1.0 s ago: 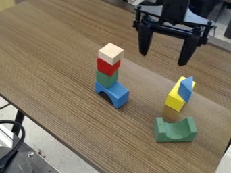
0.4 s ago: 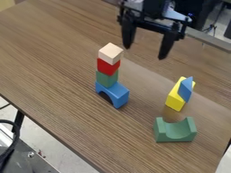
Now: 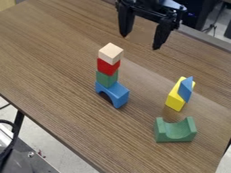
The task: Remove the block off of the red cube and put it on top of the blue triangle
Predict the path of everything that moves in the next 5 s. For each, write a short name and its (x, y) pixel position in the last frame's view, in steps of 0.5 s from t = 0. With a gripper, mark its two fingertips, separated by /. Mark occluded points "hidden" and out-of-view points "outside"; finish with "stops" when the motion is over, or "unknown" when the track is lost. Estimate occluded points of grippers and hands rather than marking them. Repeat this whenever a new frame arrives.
natural wooden cube: (111, 54) (111, 54) (111, 54) (111, 54) (111, 54) (111, 54) (112, 54) (150, 48) (185, 72) (212, 78) (207, 76)
black robot gripper: (124, 37)/(155, 49) (88, 29)/(119, 38) (78, 32)/(108, 40) (89, 39)/(117, 49) (97, 49)/(124, 60) (99, 50)/(122, 59) (101, 51)/(119, 58) (138, 42)/(158, 52) (175, 66)/(196, 78) (200, 73)/(223, 85) (196, 72)/(217, 83)

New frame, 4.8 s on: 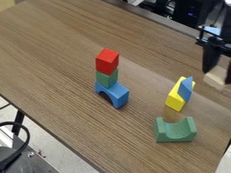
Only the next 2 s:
natural wooden cube: (218, 78) (195, 75) (191, 77) (188, 79) (187, 80)
black robot gripper: (206, 73)/(228, 85) (185, 71)/(205, 81) (180, 73)/(200, 82) (175, 75)/(201, 87) (173, 77)/(202, 90)

